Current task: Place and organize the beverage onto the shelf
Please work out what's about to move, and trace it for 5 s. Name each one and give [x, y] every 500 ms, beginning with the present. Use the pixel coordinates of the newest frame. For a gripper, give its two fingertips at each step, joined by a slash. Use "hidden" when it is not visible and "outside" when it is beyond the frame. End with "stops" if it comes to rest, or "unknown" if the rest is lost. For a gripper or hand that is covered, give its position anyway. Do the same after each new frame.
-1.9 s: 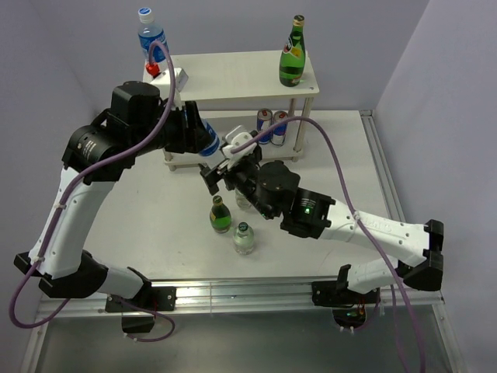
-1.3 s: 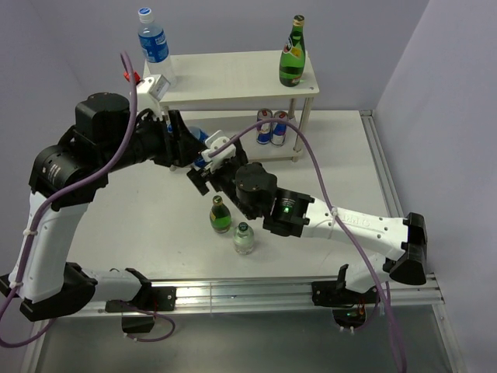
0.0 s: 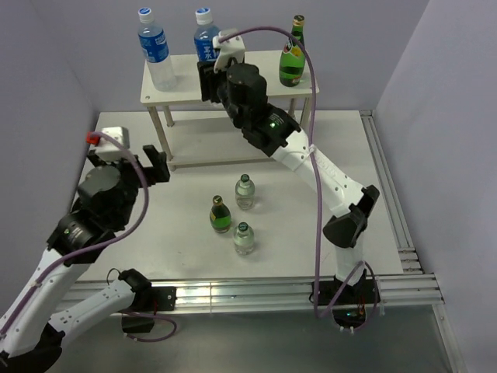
blue-labelled plastic bottle: [210, 58] [197, 69] [211, 50] [207, 54] [201, 56] [199, 57] stops
robot's left gripper: [129, 155]/[163, 152] [129, 160]/[163, 157] [129, 161]/[163, 159] [125, 163]/[159, 160] [123, 164]/[157, 162] [122, 164]/[156, 162] [122, 165]/[156, 162] [122, 165]/[156, 162] [120, 165]/[154, 162] [145, 164]/[177, 167] [181, 194]/[208, 197]
robot's right gripper: [200, 76]/[220, 70] [190, 82]/[209, 77] [197, 60]/[216, 58] [191, 62]/[209, 60] [182, 59]/[210, 55] [180, 72]/[208, 66] [179, 75]/[207, 69] [181, 84]/[209, 78] [186, 98]/[215, 91] [207, 163]/[239, 152] [257, 204]/[286, 199]

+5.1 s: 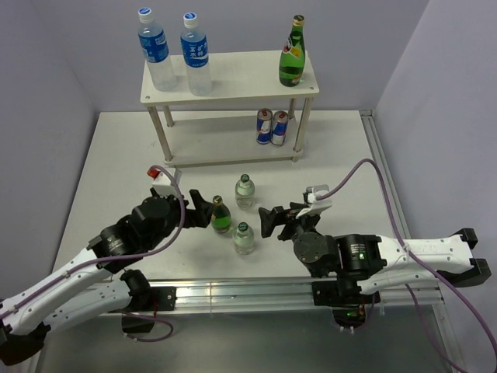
green glass bottle: [221, 216] [221, 216] [221, 216] [220, 216] [218, 216] [216, 207] [220, 159] [258, 84] [258, 74] [265, 60] [263, 60]
robot's left gripper: [188, 202]/[214, 205] [195, 204]/[222, 206] [148, 182]/[179, 180] [136, 192]/[167, 190] [138, 193]/[169, 191] [137, 192]/[168, 191] [137, 191]/[169, 188] [143, 186]/[174, 182] stops
robot's right gripper: [261, 207]/[290, 202] [251, 220]/[280, 211] [212, 221]/[239, 210] [201, 210]/[227, 201] [211, 200]/[222, 197] [211, 198]/[221, 194] [209, 142]/[221, 139] [273, 49]/[287, 51] [259, 46]/[272, 47] [269, 29]/[282, 30] [269, 32]/[281, 33]

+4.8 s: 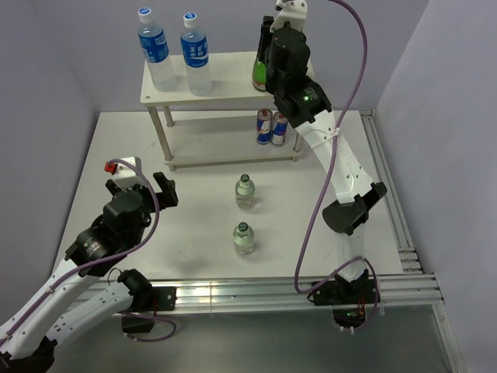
robot's left gripper: [143, 185]/[173, 181] [143, 185]/[172, 181] [143, 186]/[172, 182] [143, 186]/[172, 182] [143, 186]/[172, 182] [143, 186]/[172, 182] [171, 189]/[199, 191] [215, 216]/[244, 225] [226, 243]/[254, 252] [230, 248]/[256, 256] [236, 232]/[257, 237]
robot's right gripper: [268, 32]/[280, 33] [268, 31]/[280, 33] [262, 25]/[279, 27] [258, 18]/[281, 23] [250, 25]/[284, 31] [261, 25]/[297, 33] [265, 127]/[299, 130] [277, 189]/[307, 190] [291, 197]/[318, 199] [292, 200]/[320, 202] [294, 204]/[321, 205]

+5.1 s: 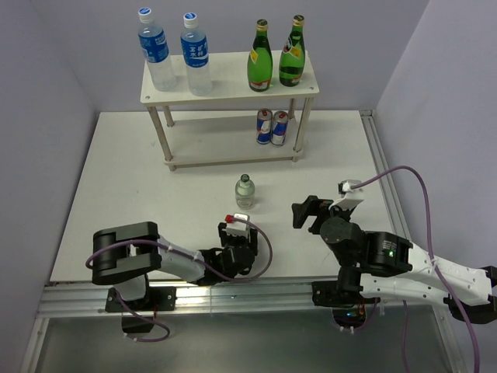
robot's left gripper: [237, 228]/[256, 232] [224, 220]/[244, 224] [190, 188]/[210, 187] [190, 158]/[208, 156] [191, 144]/[209, 142] [184, 141]/[201, 139] [179, 139]/[196, 135] [178, 140]/[198, 135] [178, 149]/[202, 144] [182, 159]/[208, 154] [205, 200]/[229, 206]
robot's right gripper: [293, 204]/[321, 206] [291, 208]/[319, 209] [288, 208]/[315, 209] [288, 210]/[316, 210] [288, 211]/[316, 211] [287, 212]/[314, 211] [284, 212]/[312, 211] [284, 212]/[312, 211] [282, 214]/[310, 212] [272, 218]/[299, 216] [275, 218]/[302, 216]

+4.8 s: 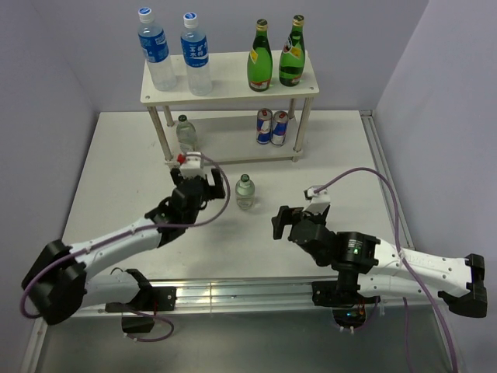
small clear glass bottle: [245, 193] [245, 193] [245, 193] hidden hidden hidden hidden hidden [213, 139] stops
robot's left gripper: [195, 177]/[221, 178] [219, 206]/[242, 215] [235, 194]/[258, 202] [238, 180]/[256, 183] [217, 170]/[235, 172] [200, 144]/[218, 143] [202, 135]/[220, 134] [200, 137]/[224, 136] [211, 160]/[237, 160] [163, 169]/[192, 165] [124, 152]/[155, 145]
robot's right gripper: [274, 218]/[301, 216] [275, 217]/[302, 215] [275, 218]/[302, 216] [277, 219]/[304, 217] [278, 220]/[304, 218] [277, 220]/[303, 218] [277, 220]/[303, 217] [278, 220]/[303, 217] [280, 219]/[305, 217] [279, 215]/[305, 212] [296, 198]/[323, 197]

